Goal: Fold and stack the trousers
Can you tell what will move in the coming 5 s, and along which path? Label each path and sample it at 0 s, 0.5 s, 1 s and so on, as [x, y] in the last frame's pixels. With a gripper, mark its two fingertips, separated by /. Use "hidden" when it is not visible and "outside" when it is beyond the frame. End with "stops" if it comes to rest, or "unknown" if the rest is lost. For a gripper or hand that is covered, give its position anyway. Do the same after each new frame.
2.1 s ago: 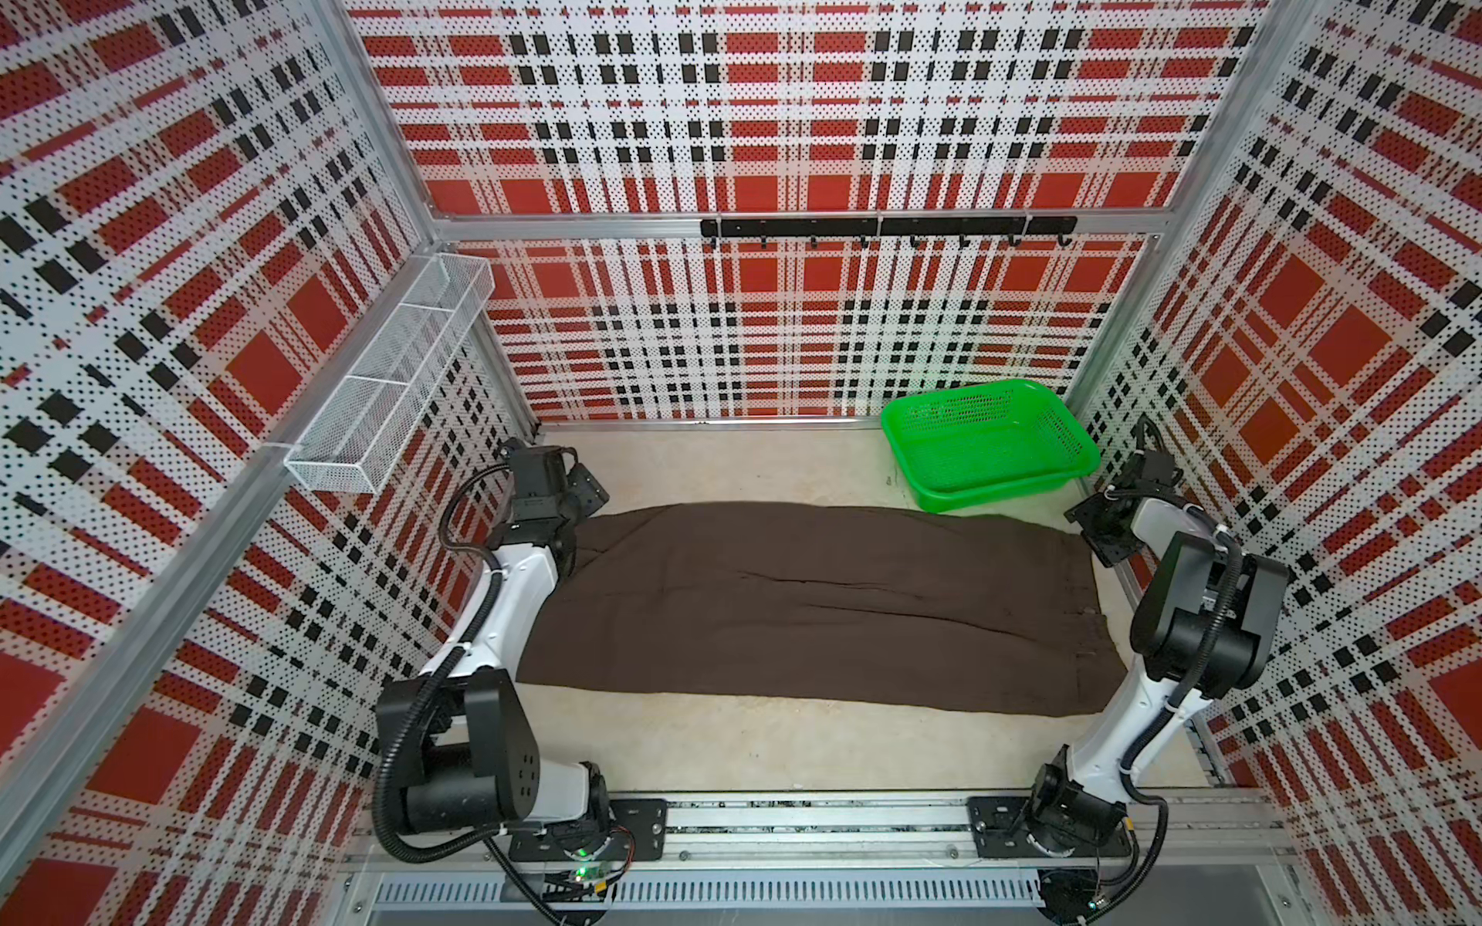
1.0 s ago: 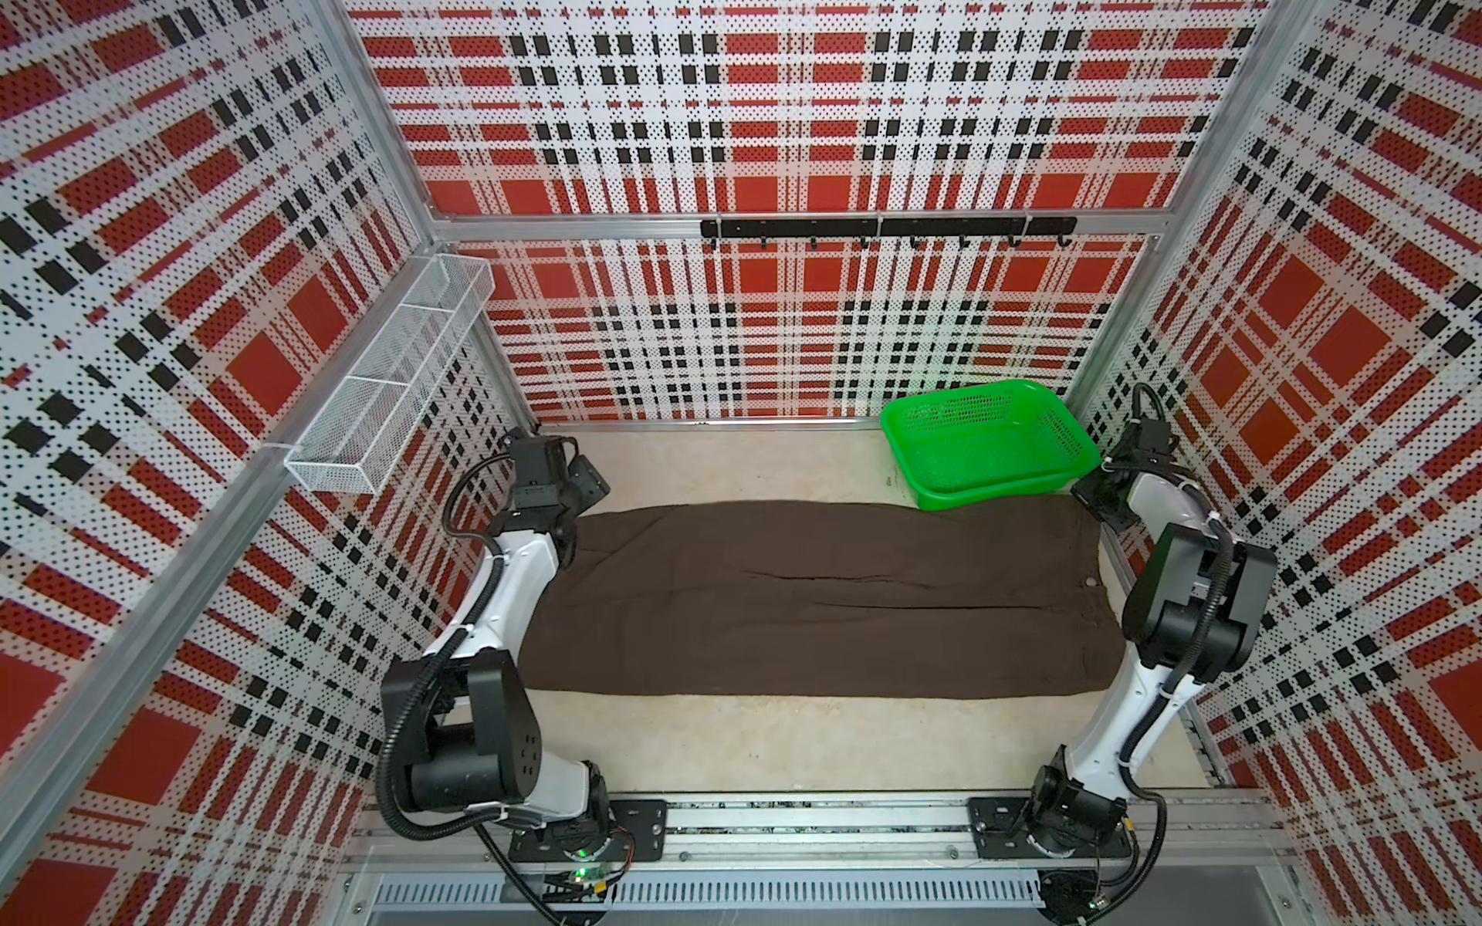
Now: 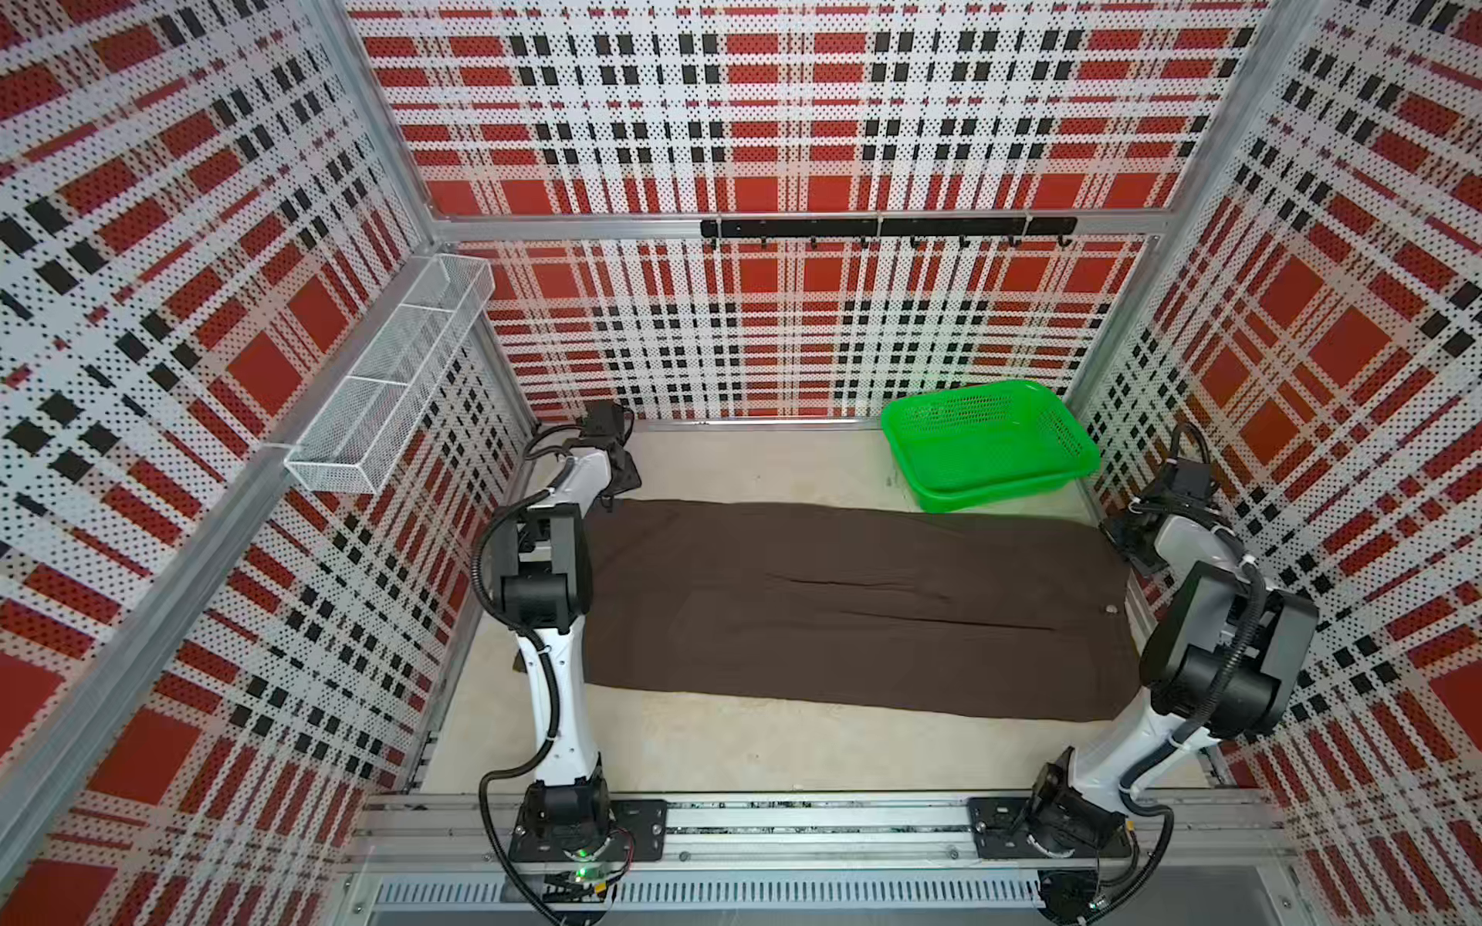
brown trousers: [836, 609] [836, 609] [836, 609] [836, 609] [834, 602] [814, 593] stops
robot's left gripper: [589, 491]/[624, 479] [586, 499]/[605, 494] [588, 491]/[590, 491] [601, 495]/[602, 495] [602, 430]/[603, 429] [555, 425]/[556, 424] [551, 435]/[560, 430] [559, 425]/[599, 401] [582, 517]/[627, 491] [593, 571]/[636, 544] [593, 574]/[634, 547]
robot's right gripper: [1125, 543]/[1125, 544] [1111, 544]/[1112, 545] [1111, 544]/[1111, 545] [1111, 544]/[1112, 545] [1111, 540]/[1112, 541] [1081, 536]/[1081, 537] [1064, 509]/[1072, 520] [1089, 477]/[1118, 518] [1033, 569]/[1065, 611] [1026, 592]/[1058, 635] [1028, 583]/[1061, 626]

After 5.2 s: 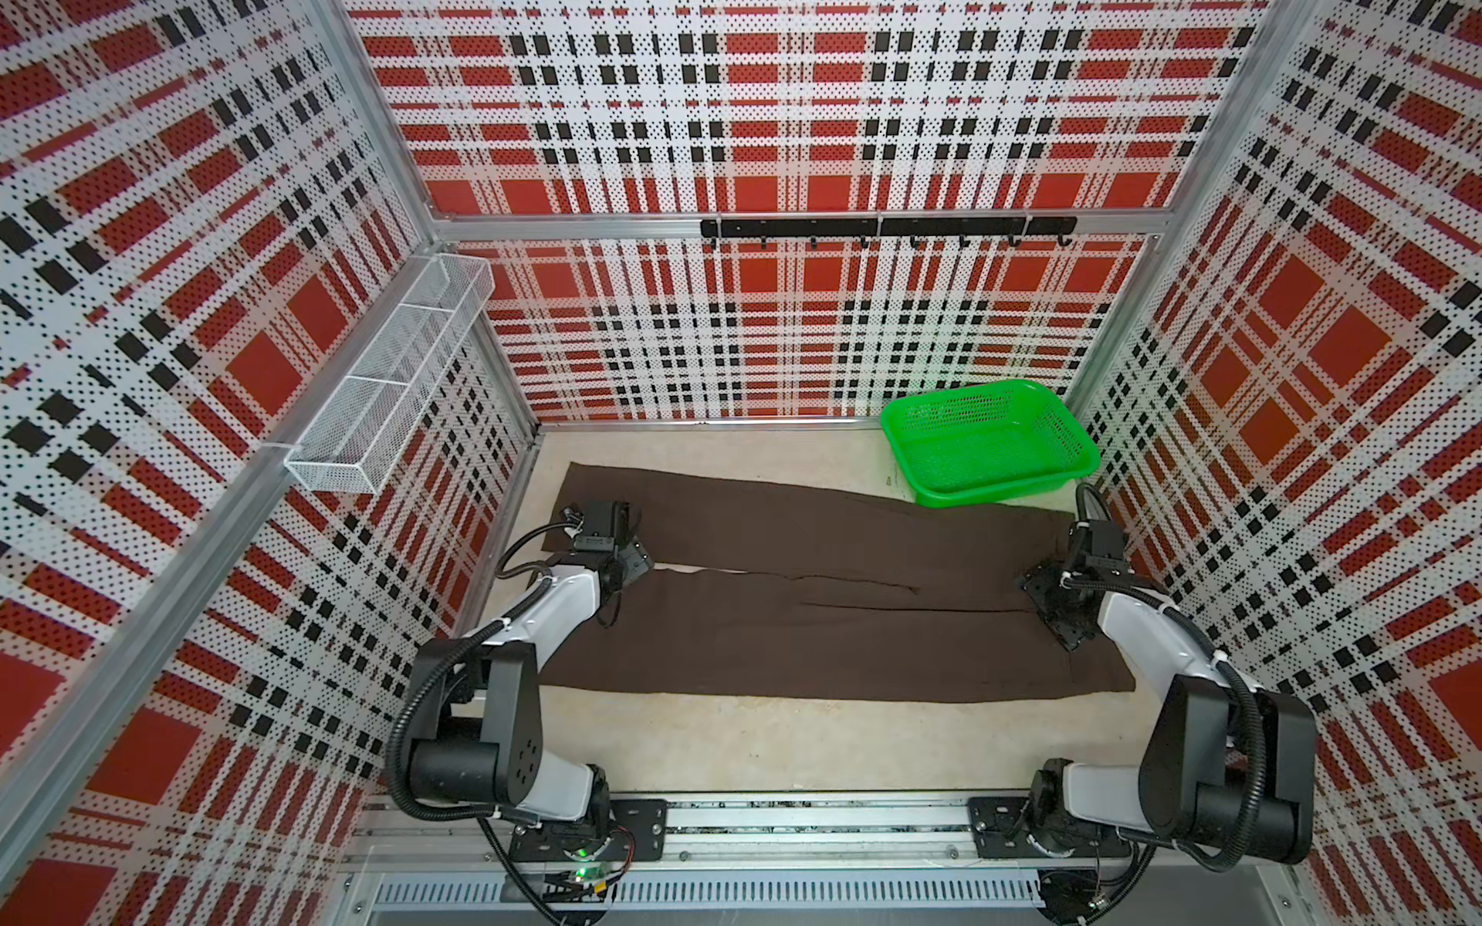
robot's left gripper: [597, 581]/[635, 556] [580, 591]/[621, 561] [542, 587]/[584, 553] [553, 550]/[600, 519] [566, 527]/[613, 500] [566, 516]/[615, 489] [572, 515]/[619, 489] [566, 501]/[613, 474] [565, 467]/[610, 442] stops
robot's right gripper: [1024, 587]/[1055, 627] [1019, 621]/[1050, 661] [1027, 640]/[1058, 685] [1061, 552]/[1094, 598] [1087, 516]/[1117, 557] [1085, 519]/[1112, 554] [1080, 525]/[1099, 551] [1083, 535]/[1090, 545] [1101, 514]/[1102, 514] [1082, 519]/[1103, 549] [1080, 518]/[1102, 547]

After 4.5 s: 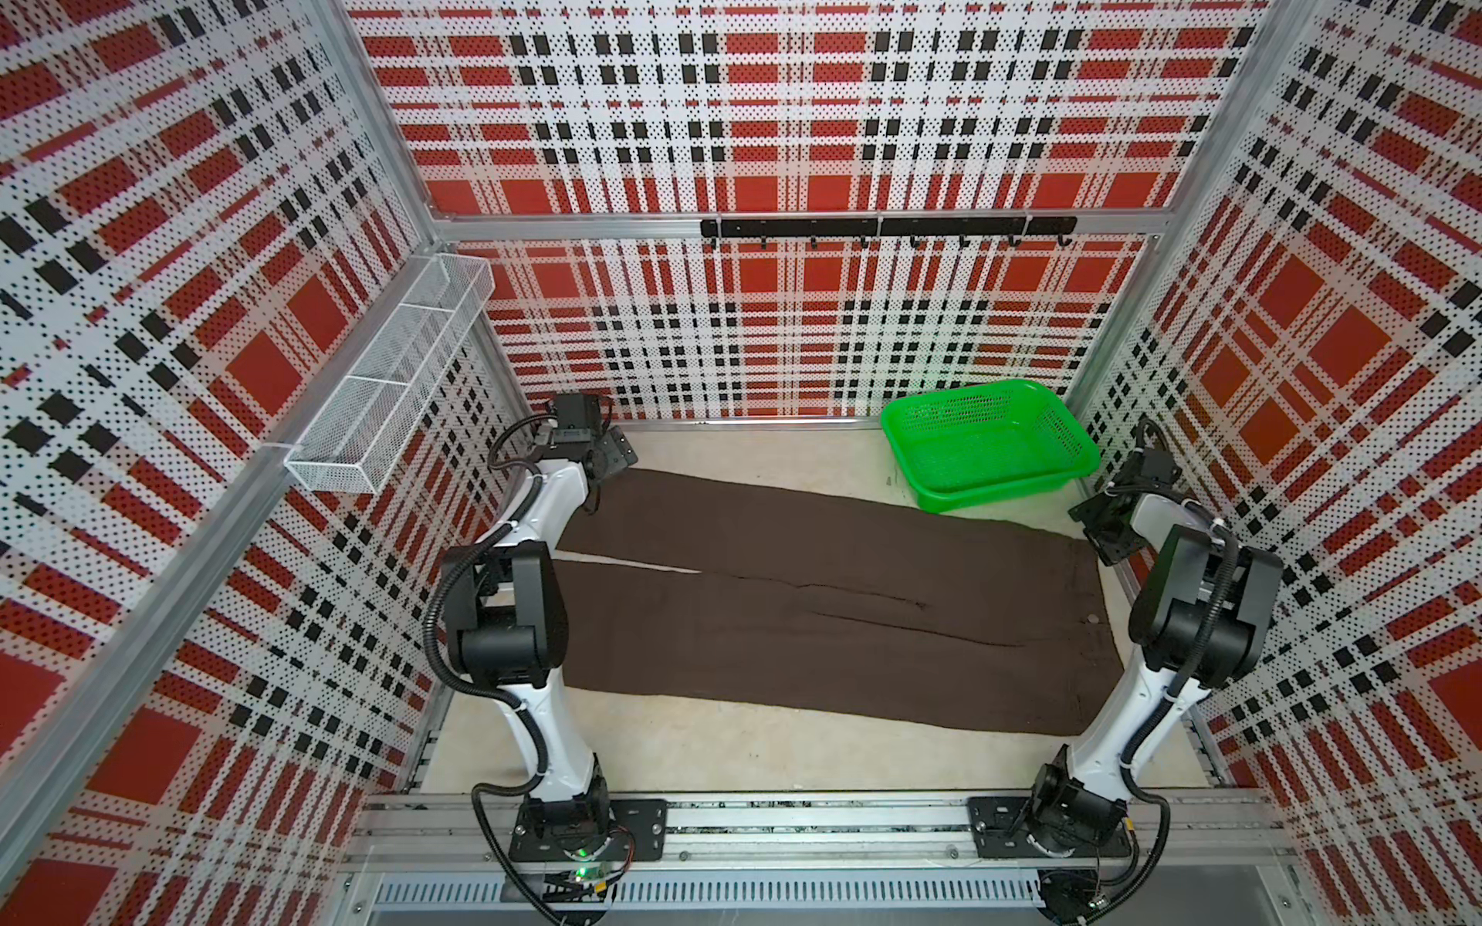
robot's left gripper: [573, 475]/[619, 450] [571, 476]/[617, 451] [570, 477]/[615, 451] [558, 479]/[603, 452] [561, 474]/[604, 449] [580, 456]/[621, 435] [582, 470]/[617, 453] [580, 496]/[608, 482] [565, 491]/[602, 472] stops
robot's right gripper: [1082, 519]/[1103, 549] [1080, 518]/[1102, 547] [1069, 519]/[1092, 546] [1081, 541]/[1083, 543] [1108, 510]/[1109, 512] [1098, 550]/[1100, 552] [1089, 546]/[1091, 549] stops

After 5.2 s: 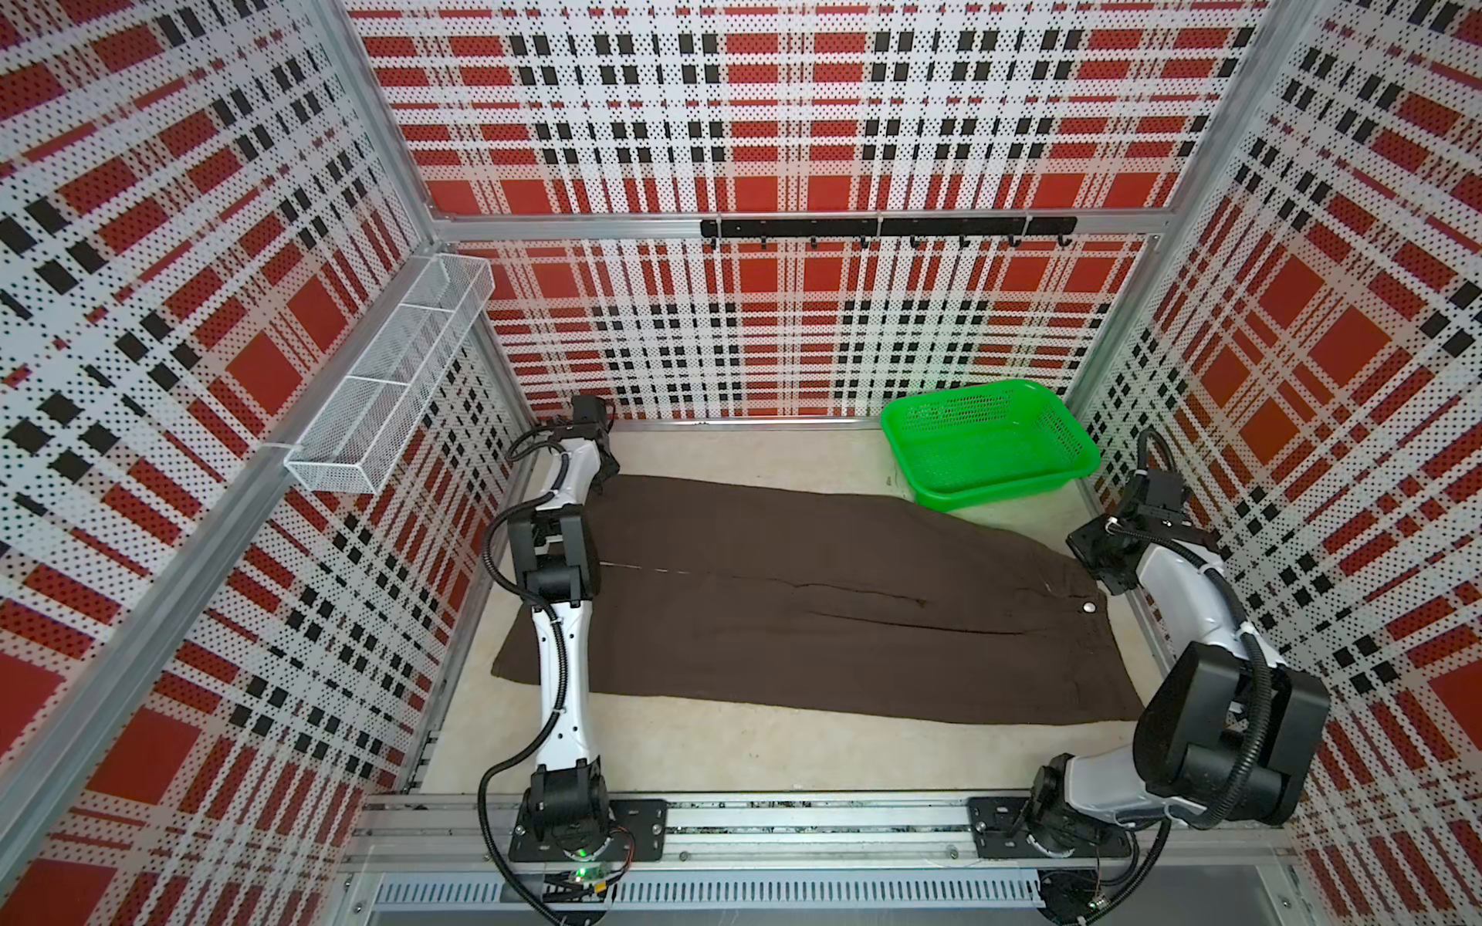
brown trousers: [820, 604] [820, 604] [820, 598] [822, 584] [833, 553] [834, 555] [819, 577] [817, 579] [811, 592] [814, 600] [817, 609]
robot's left gripper: [577, 487]/[602, 473] [589, 481]/[594, 478] [575, 438]/[579, 436] [540, 414]/[543, 411] [552, 383]/[555, 379] [561, 387]/[563, 384] [532, 459]/[534, 456] [509, 468]/[511, 465] [508, 495]/[510, 492] [497, 537]/[498, 533] [491, 578]/[493, 573]
robot's right gripper: [1085, 555]/[1087, 558] [1082, 552]/[1084, 554] [1100, 566]/[1101, 569] [1132, 498]/[1133, 500] [1141, 470]/[1142, 473] [1144, 454]/[1145, 457] [1124, 514]/[1125, 516] [1140, 505]/[1141, 508] [1134, 538]/[1135, 541] [1141, 574]/[1142, 576] [1137, 595]/[1138, 598]

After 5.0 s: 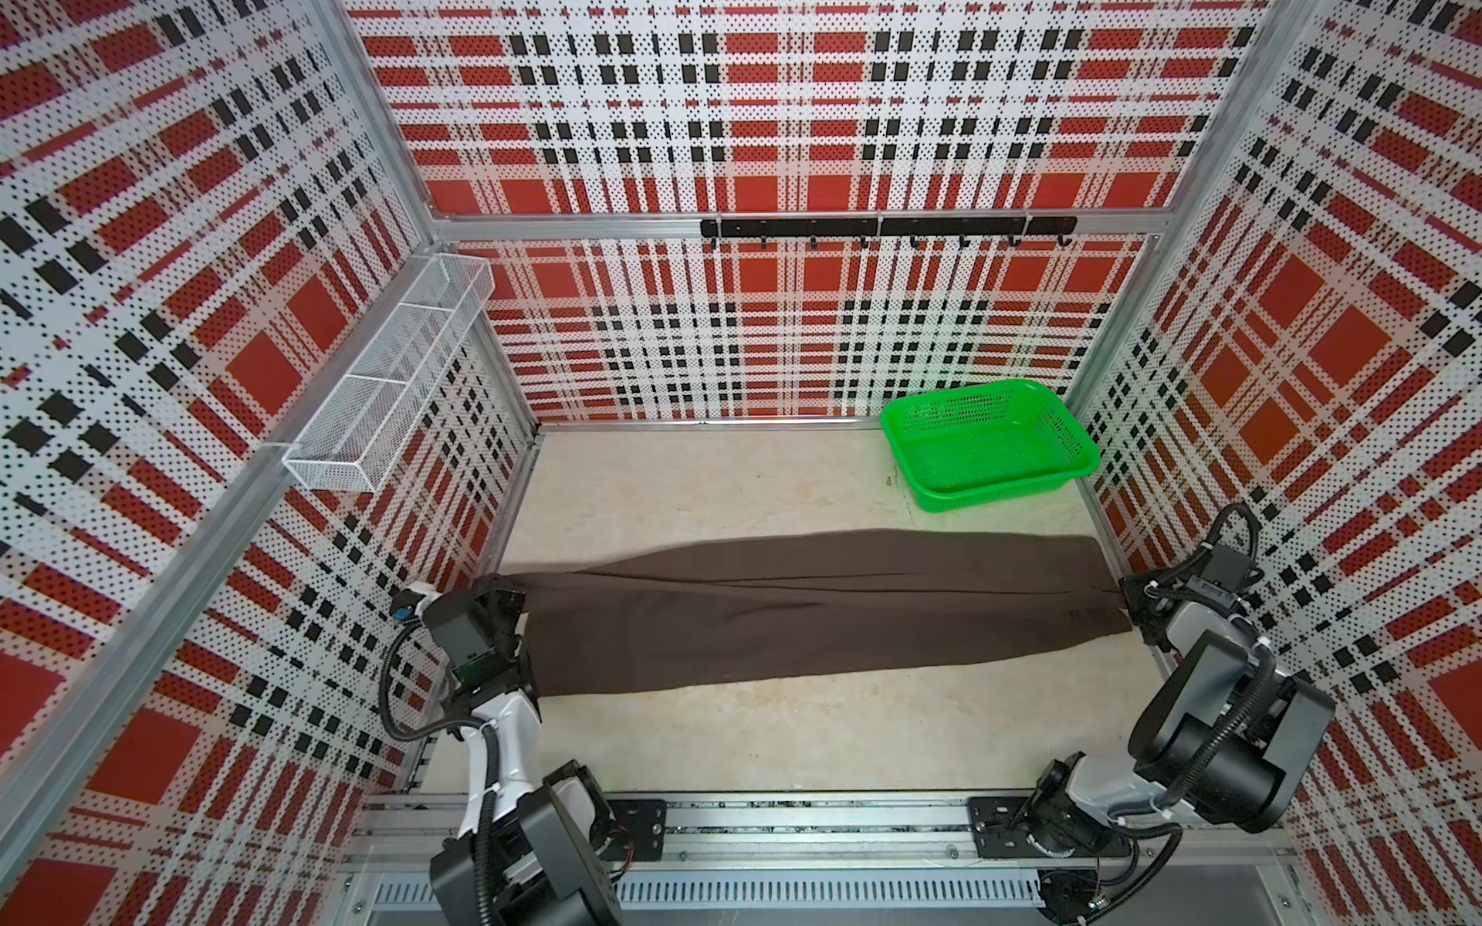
brown trousers: [817, 609] [817, 612] [817, 613] [819, 615] [823, 618] [828, 619] [831, 620] [831, 620] [831, 620] [839, 628] [847, 630]
robot's left gripper: [491, 581]/[493, 577] [493, 610]/[494, 606] [493, 610]/[494, 605] [497, 590]/[499, 585] [502, 649]/[504, 645] [498, 655]/[500, 648] [469, 661]/[483, 609] [577, 590]/[600, 559] [572, 597]/[603, 561] [554, 583]/[588, 549] [578, 595]/[618, 570]
robot's right gripper: [1136, 596]/[1137, 599] [1135, 612]/[1136, 615] [1140, 608]/[1141, 611] [1150, 586]/[1151, 589] [1144, 616]/[1145, 619] [1145, 631]/[1146, 634] [1155, 610]/[1169, 655] [1038, 546]/[1057, 570] [1010, 590]/[1023, 604] [1058, 611]/[1075, 633] [1000, 586]/[1024, 608]

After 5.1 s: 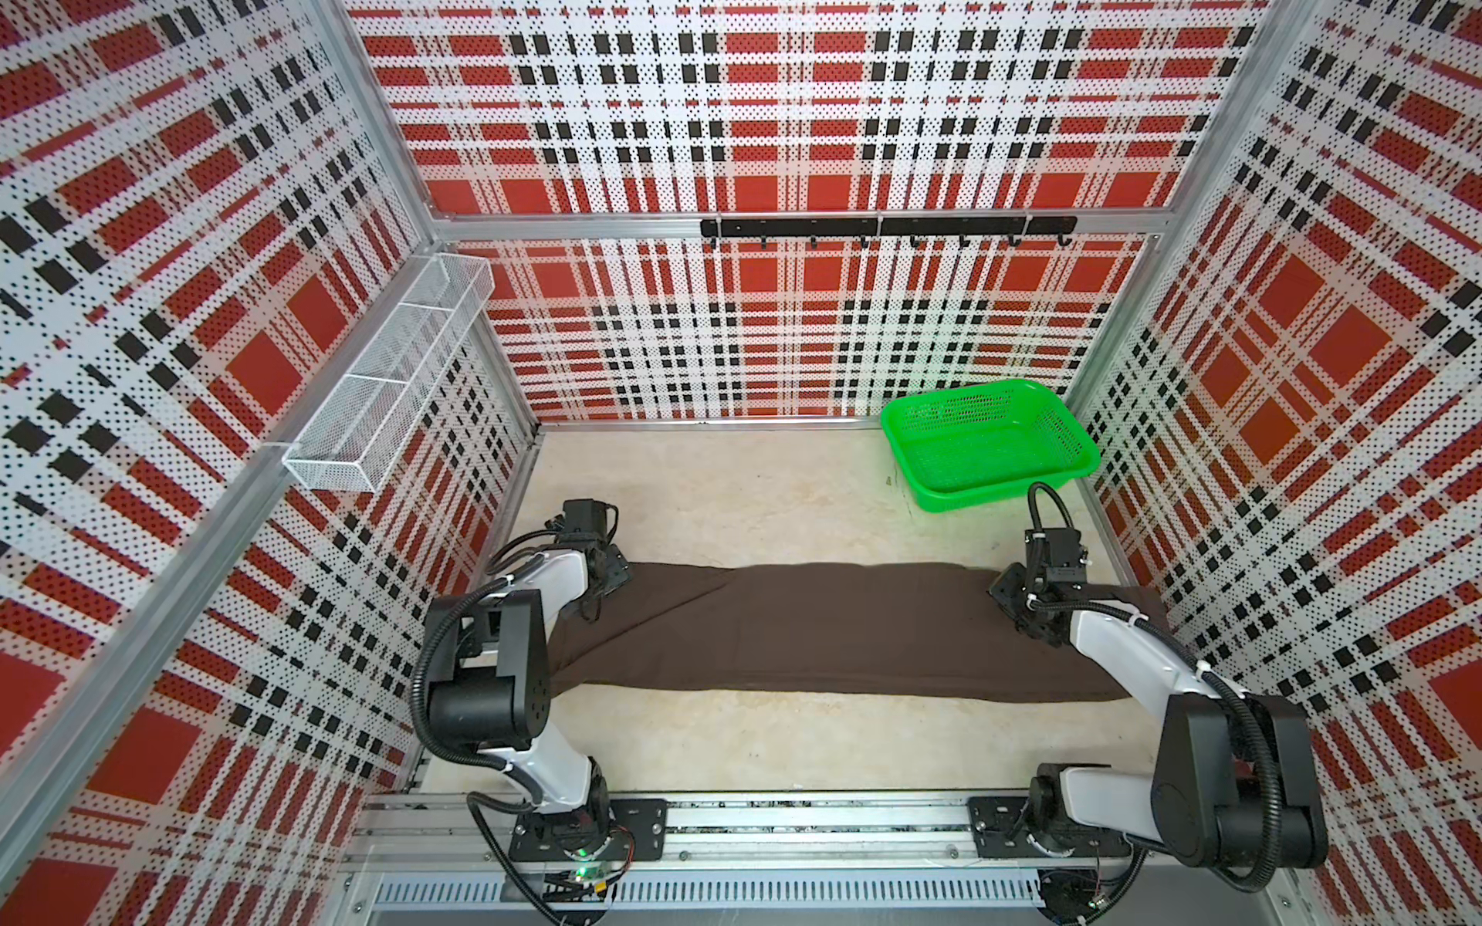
brown trousers: [848, 630] [848, 630] [848, 625] [848, 623] [848, 623] [848, 623] [846, 607] [843, 590] stops
robot's left gripper: [575, 599]/[616, 574] [577, 611]/[599, 600] [581, 582]/[584, 580] [571, 565]/[575, 563] [533, 561]/[576, 539] [605, 603]/[643, 588] [610, 575]/[640, 560] [576, 547]/[619, 525] [531, 564]/[575, 545] [560, 564]/[602, 549] [560, 565]/[607, 545]
robot's right gripper: [995, 587]/[1018, 610] [976, 602]/[999, 623] [974, 595]/[996, 615] [974, 593]/[996, 614] [976, 599]/[1002, 622] [999, 600]/[1028, 627] [1004, 589]/[1029, 614] [999, 579]/[1025, 604] [963, 583]/[990, 605] [948, 590]/[972, 610] [968, 581]/[993, 602]

